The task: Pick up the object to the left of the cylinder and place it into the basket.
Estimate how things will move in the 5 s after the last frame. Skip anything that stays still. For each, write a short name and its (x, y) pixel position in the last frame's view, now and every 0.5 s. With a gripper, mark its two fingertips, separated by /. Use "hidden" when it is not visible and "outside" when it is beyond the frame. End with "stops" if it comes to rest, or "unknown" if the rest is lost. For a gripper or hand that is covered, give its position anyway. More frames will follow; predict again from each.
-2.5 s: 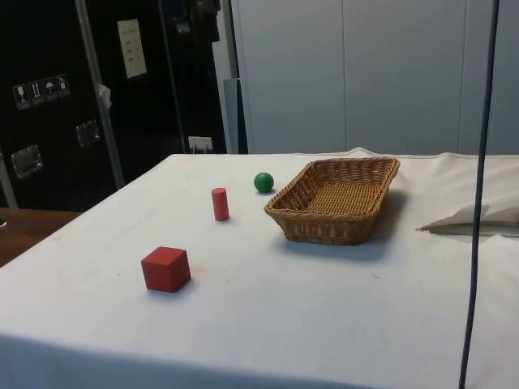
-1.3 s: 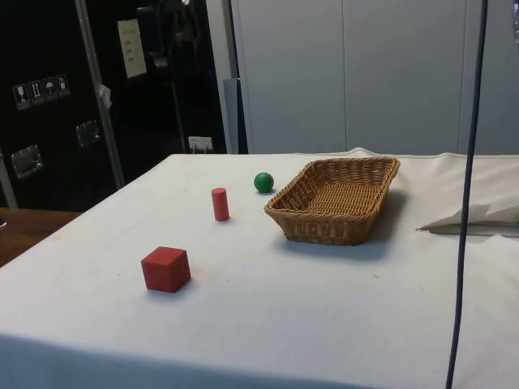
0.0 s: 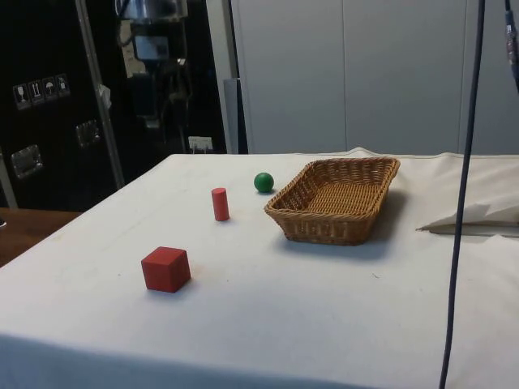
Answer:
red cube: (166, 269) (166, 269) (166, 269) (166, 269) (166, 269) (166, 269) (167, 267) (166, 262) (163, 251) (162, 233) (160, 215)
black robot gripper: (157, 143)/(181, 126) (149, 166)/(174, 147) (142, 189)/(167, 168) (141, 214)/(166, 190) (145, 239)/(169, 212) (148, 264)/(172, 234) (155, 273)/(173, 249) (159, 274)/(172, 255) (156, 263)/(170, 244) (154, 245)/(168, 227) (152, 227)/(167, 210)

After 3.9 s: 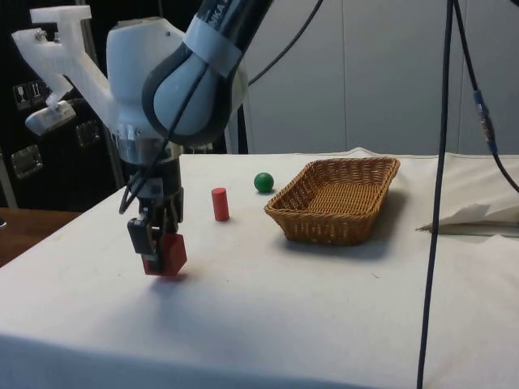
red cube: (164, 254) (162, 236) (160, 218) (158, 200) (170, 187) (188, 177) (209, 169) (231, 166) (252, 162) (270, 160) (281, 160)
black robot gripper: (157, 267)/(170, 247) (154, 249)/(169, 230) (152, 230)/(167, 213) (150, 212)/(165, 196) (163, 199)/(178, 183) (182, 188)/(195, 173) (204, 179)/(215, 166) (226, 174)/(235, 162) (249, 170)/(255, 158) (267, 167)/(272, 156) (281, 169)/(283, 157)

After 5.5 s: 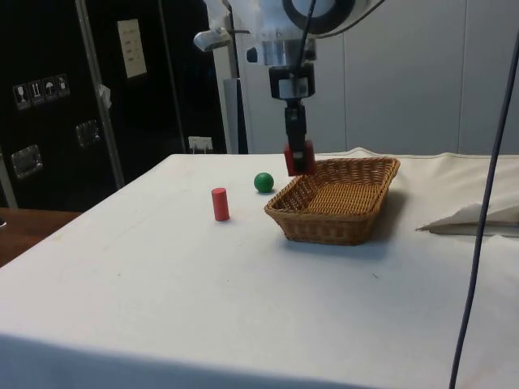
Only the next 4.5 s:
red cube: (300, 158) (309, 162) (320, 169) (332, 180) (338, 187) stops
black robot gripper: (300, 168)/(299, 156) (310, 172)/(308, 160) (323, 180)/(319, 167) (336, 190)/(330, 177) (343, 196)/(334, 180) (338, 193)/(328, 174) (323, 183)/(317, 165) (309, 174)/(306, 157) (286, 165)/(287, 148) (267, 157)/(270, 141)

